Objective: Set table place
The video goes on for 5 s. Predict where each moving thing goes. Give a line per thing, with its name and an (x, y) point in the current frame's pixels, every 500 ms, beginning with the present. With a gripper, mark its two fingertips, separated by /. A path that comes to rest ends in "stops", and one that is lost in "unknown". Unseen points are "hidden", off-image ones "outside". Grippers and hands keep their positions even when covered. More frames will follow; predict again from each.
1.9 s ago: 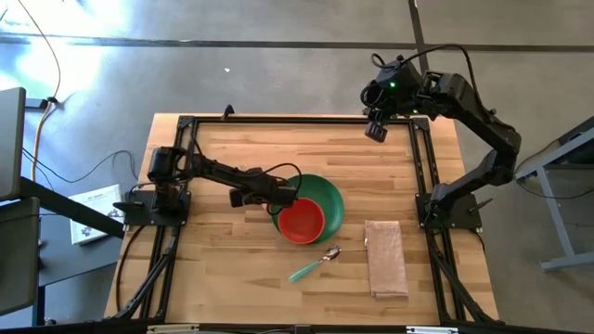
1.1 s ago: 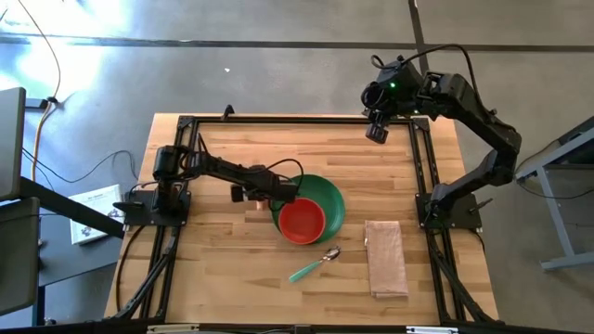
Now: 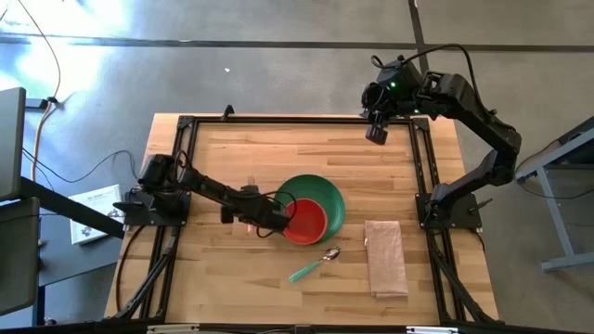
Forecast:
robot's left gripper: (250, 211)/(252, 211) (250, 214)/(252, 214) (248, 215)/(256, 215) (240, 197)/(251, 198) (242, 152)/(252, 162) (244, 143)/(250, 156) (239, 138)/(246, 151) stops
robot's right gripper: (360, 115)/(362, 108) (360, 116)/(361, 110) (359, 117)/(361, 110) (360, 118)/(362, 111) (345, 134)/(347, 129) (319, 156)/(319, 156) (348, 125)/(348, 125) (375, 148)/(375, 148) (355, 183)/(355, 183) (341, 193)/(341, 193) (335, 197)/(335, 197)

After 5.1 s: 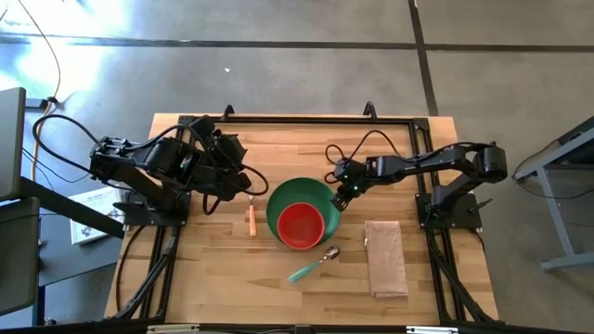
robot's left gripper: (238, 136)/(245, 149) (239, 139)/(245, 152) (242, 149)/(244, 163) stops
robot's right gripper: (335, 197)/(335, 197) (352, 201)/(352, 201) (340, 236)/(340, 236) (348, 246)/(351, 244) (338, 252)/(342, 249) (313, 255)/(315, 253) (286, 278)/(286, 278) (287, 281)/(287, 281) (292, 285)/(292, 285) (285, 274)/(285, 274) (290, 280)/(290, 280)

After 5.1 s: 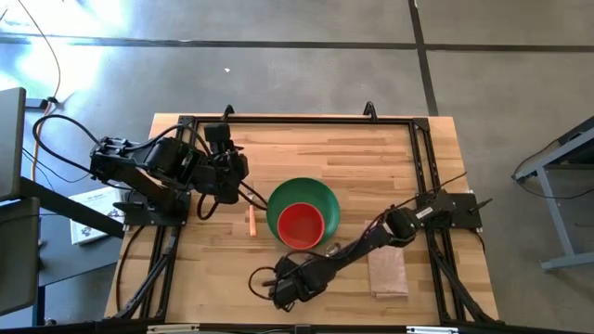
red bowl: (301, 225) (301, 225) (301, 225) (301, 225) (301, 225) (298, 224) (291, 219) stops
green plate: (303, 212) (303, 212) (303, 212) (303, 212) (303, 212) (300, 210) (292, 206) stops
spoon with teal handle: (316, 263) (326, 265) (329, 266) (329, 266) (329, 266) (329, 266) (327, 266) (331, 266) (335, 257) (307, 224) (292, 214)
robot's right gripper: (292, 282)/(292, 282) (314, 292)/(314, 292) (323, 294)/(323, 294) (321, 300)/(328, 297) (322, 295)/(333, 292) (323, 297)/(334, 295) (329, 298)/(330, 297) (331, 299)/(332, 298) (337, 291)/(339, 290) (325, 249)/(326, 248) (319, 233)/(319, 232)

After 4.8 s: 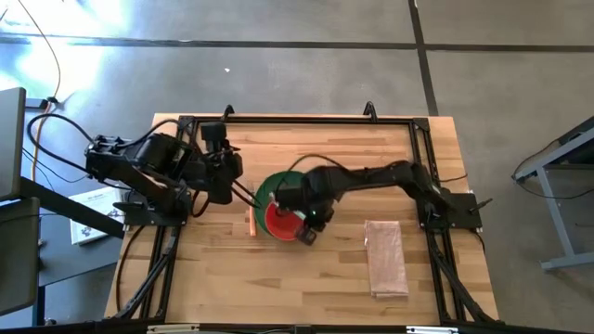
red bowl: (288, 217) (288, 217) (288, 217) (288, 217) (300, 214) (301, 211) (289, 210) stops
spoon with teal handle: (291, 208) (292, 225) (293, 223) (297, 228) (307, 225) (311, 220) (304, 213) (304, 214) (303, 215) stops
robot's right gripper: (318, 230)/(319, 228) (320, 241)/(321, 240) (318, 240)/(319, 239) (319, 243)/(320, 242) (323, 239)/(323, 238) (339, 242)/(340, 241) (330, 229)/(331, 227) (330, 233)/(332, 230) (325, 234)/(328, 230) (320, 232)/(324, 226) (310, 200)/(315, 194)

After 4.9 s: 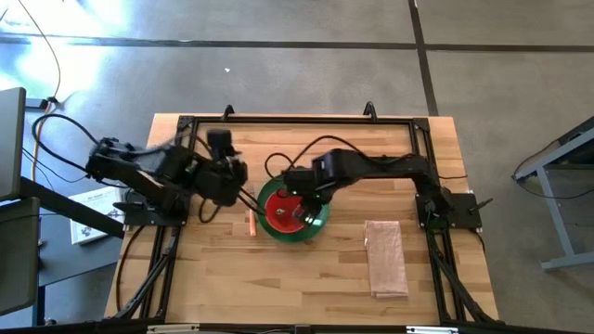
red bowl: (289, 210) (289, 210) (289, 210) (289, 210) (288, 212) (295, 204) stops
robot's left gripper: (240, 151)/(241, 165) (268, 185)/(265, 198) (283, 184)/(281, 195) (286, 186)/(284, 197) (291, 190)/(291, 192) (298, 182)/(298, 184) (302, 181)/(301, 184) (302, 175)/(302, 184) (272, 193)/(272, 193) (257, 224)/(257, 224) (260, 229)/(260, 229)
robot's right gripper: (309, 207)/(314, 200) (339, 196)/(346, 191) (371, 197)/(378, 192) (378, 196)/(385, 191) (377, 196)/(384, 191) (375, 198)/(381, 193) stops

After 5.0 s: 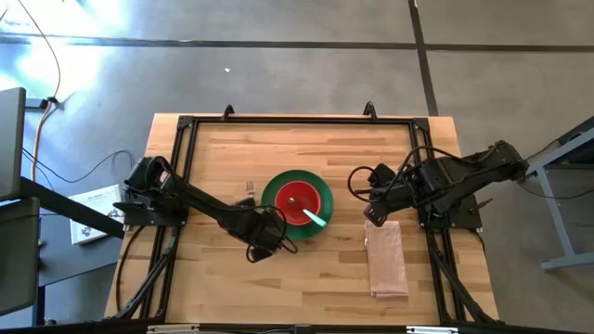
robot's left gripper: (260, 229)/(260, 229) (252, 235)/(252, 235) (251, 229)/(251, 229) (254, 224)/(254, 224) (256, 223)/(256, 223) (259, 222)/(259, 222) (260, 224)/(260, 224) (258, 208)/(258, 208) (232, 181)/(232, 181) (225, 186)/(225, 186) (224, 184)/(224, 184)
robot's right gripper: (372, 199)/(378, 192) (372, 199)/(377, 193) (369, 199)/(375, 193) (369, 199)/(374, 193) (369, 199)/(374, 193) (369, 199)/(374, 193) (369, 199)/(374, 193) (379, 207)/(380, 206) (365, 199)/(365, 199) (371, 214)/(371, 214) (382, 258)/(382, 258)

